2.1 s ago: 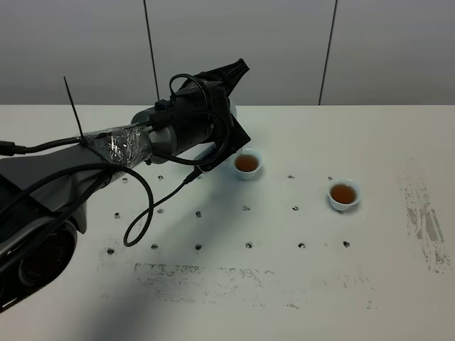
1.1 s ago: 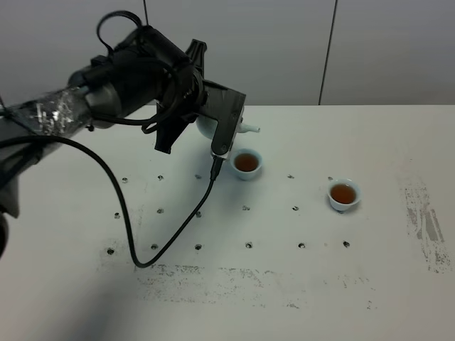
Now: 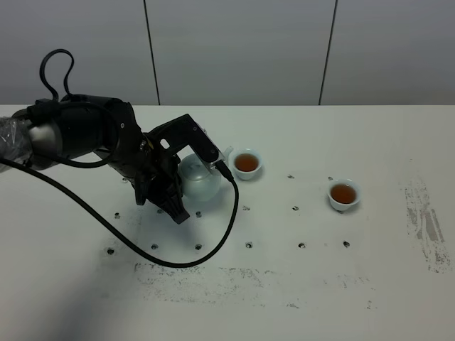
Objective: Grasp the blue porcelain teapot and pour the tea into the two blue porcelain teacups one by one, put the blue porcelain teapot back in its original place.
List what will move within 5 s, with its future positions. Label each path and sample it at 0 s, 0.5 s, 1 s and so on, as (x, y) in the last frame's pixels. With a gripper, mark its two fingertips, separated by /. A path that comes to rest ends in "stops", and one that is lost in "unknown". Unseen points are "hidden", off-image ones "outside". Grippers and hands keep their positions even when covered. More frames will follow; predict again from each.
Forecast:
pale blue porcelain teapot: (198, 177) (203, 189) (205, 186) (186, 181) (196, 209) (201, 221) (200, 227) (200, 233) stops
black robot gripper: (174, 186)/(181, 192) (180, 199)/(186, 205) (182, 197)/(188, 202) (163, 192)/(169, 198) (173, 221)/(179, 227) (178, 234)/(184, 240) (177, 240)/(184, 245) (177, 246)/(183, 251) (175, 243)/(187, 253) (167, 233)/(186, 250) (127, 214)/(145, 236)

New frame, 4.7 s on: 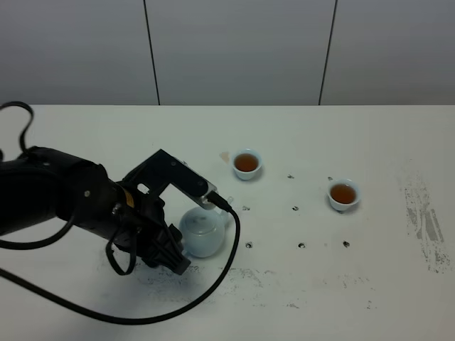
black robot gripper: (162, 227)/(182, 246) (99, 205)/(116, 229) outside outside outside outside outside outside outside outside outside

